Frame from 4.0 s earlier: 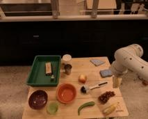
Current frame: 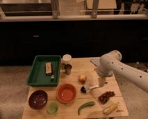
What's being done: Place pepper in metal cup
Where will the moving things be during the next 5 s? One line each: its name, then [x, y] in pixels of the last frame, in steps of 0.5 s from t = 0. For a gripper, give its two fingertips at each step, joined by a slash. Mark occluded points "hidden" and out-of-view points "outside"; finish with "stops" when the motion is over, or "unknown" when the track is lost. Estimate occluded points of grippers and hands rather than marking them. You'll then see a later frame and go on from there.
robot's right gripper: [99, 85]/[94, 70] [98, 83]/[93, 68] [99, 88]/[93, 73] [99, 97]/[92, 81] [98, 102]/[92, 86] [97, 106]/[91, 89] [95, 110]/[89, 93] [94, 111]/[86, 95] [93, 109]/[87, 95] [94, 109]/[87, 93] [94, 108]/[87, 92]

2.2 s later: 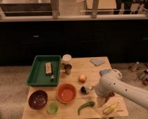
robot's right gripper: [98, 104]/[92, 87] [96, 107]/[90, 90] [94, 111]/[87, 94] [93, 111]/[86, 95] [94, 109]/[87, 95] [94, 109]/[87, 93] [94, 108]/[87, 92] [94, 107]/[88, 91] [94, 106]/[88, 90] [94, 104]/[88, 89] [94, 104]/[88, 89]

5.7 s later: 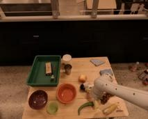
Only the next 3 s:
green chili pepper: [86, 108] [86, 108] [86, 108] [86, 108] [86, 107] [86, 105] [86, 102]
robot's right gripper: [95, 106]/[88, 91] [94, 109]/[86, 93] [91, 112]/[83, 96] [88, 111]/[81, 98] [85, 106]/[83, 102] [87, 102]/[86, 101] [87, 99]/[86, 98]

